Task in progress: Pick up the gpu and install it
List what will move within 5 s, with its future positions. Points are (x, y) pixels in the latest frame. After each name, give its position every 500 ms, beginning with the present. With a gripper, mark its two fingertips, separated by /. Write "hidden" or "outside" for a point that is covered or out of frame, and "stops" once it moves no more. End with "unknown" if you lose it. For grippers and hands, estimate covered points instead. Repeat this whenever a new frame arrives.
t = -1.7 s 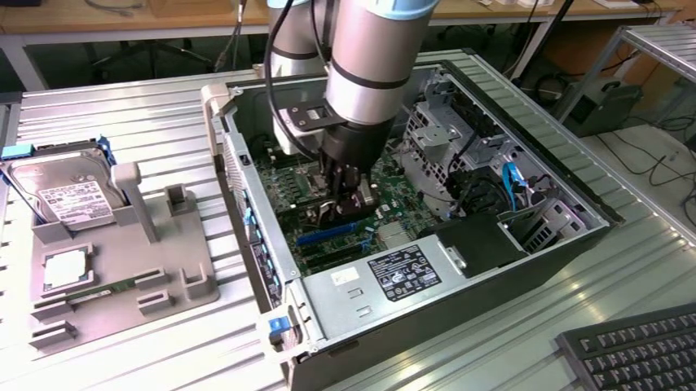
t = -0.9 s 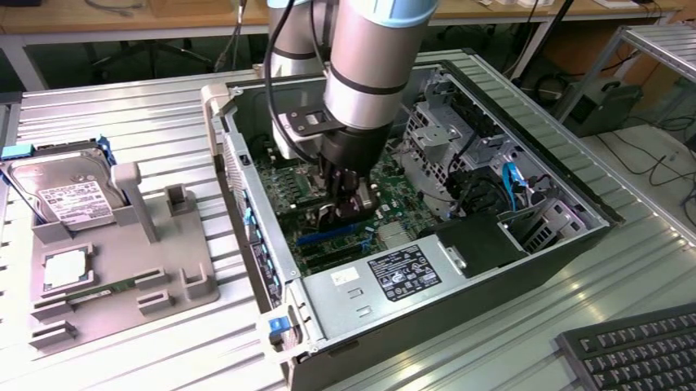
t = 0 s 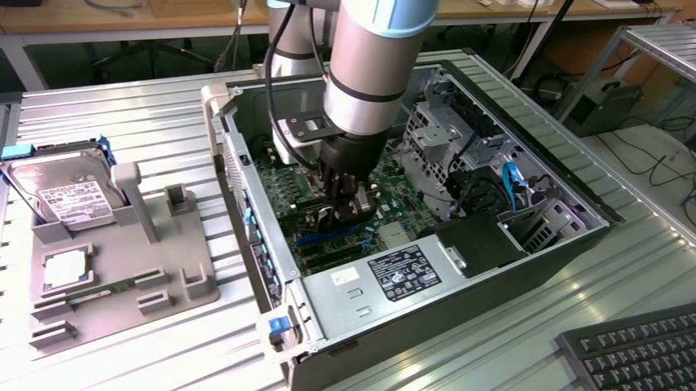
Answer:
gripper: (331, 213)/(336, 222) (331, 214)/(336, 223) (330, 215)/(334, 224) (329, 216)/(334, 225) (329, 217)/(334, 226) (329, 216)/(334, 226) (329, 208)/(336, 221) (331, 200)/(337, 212) (333, 205)/(334, 206) stops

